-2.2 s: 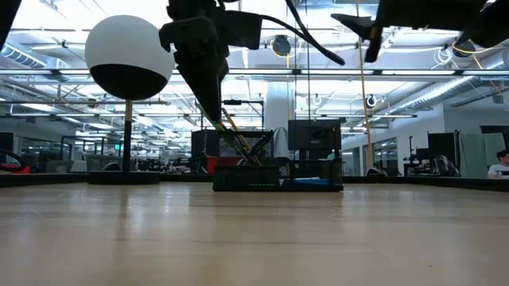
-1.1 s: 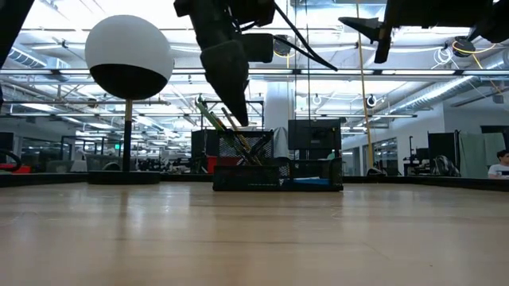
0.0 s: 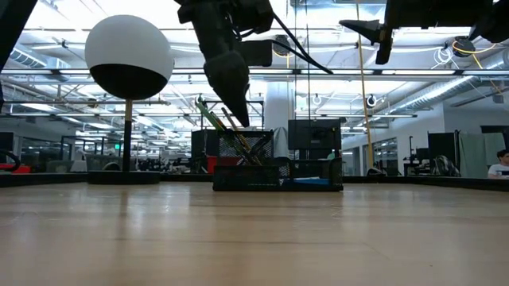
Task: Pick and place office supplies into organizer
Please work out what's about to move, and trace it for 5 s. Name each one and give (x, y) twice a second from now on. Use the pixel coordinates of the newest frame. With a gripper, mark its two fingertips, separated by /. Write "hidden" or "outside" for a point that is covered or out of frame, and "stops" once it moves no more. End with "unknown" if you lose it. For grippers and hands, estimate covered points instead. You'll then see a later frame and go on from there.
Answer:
robot's left gripper: (247, 125)/(246, 125) (246, 126)/(246, 125) (235, 97)/(236, 94) outside outside outside outside (106, 14)/(102, 1) (124, 31)/(120, 18) (134, 59)/(130, 48) (133, 68)/(129, 57)
robot's right gripper: outside/(337, 17) outside/(337, 18) outside/(337, 15) outside outside outside outside outside/(420, 3) outside/(420, 3) (410, 0)/(405, 19) (398, 19)/(396, 28)

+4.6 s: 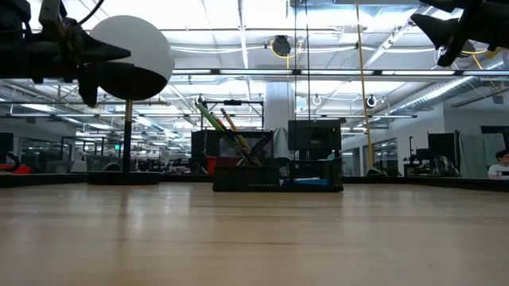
robot's left gripper: (134, 64)/(131, 52) (132, 73)/(128, 61) (131, 78)/(128, 68) (131, 75)/(127, 64) stops
robot's right gripper: (409, 2)/(404, 19) (393, 36)/(390, 45) (409, 74)/(396, 80) (410, 72)/(396, 79) (409, 66)/(395, 74) stops

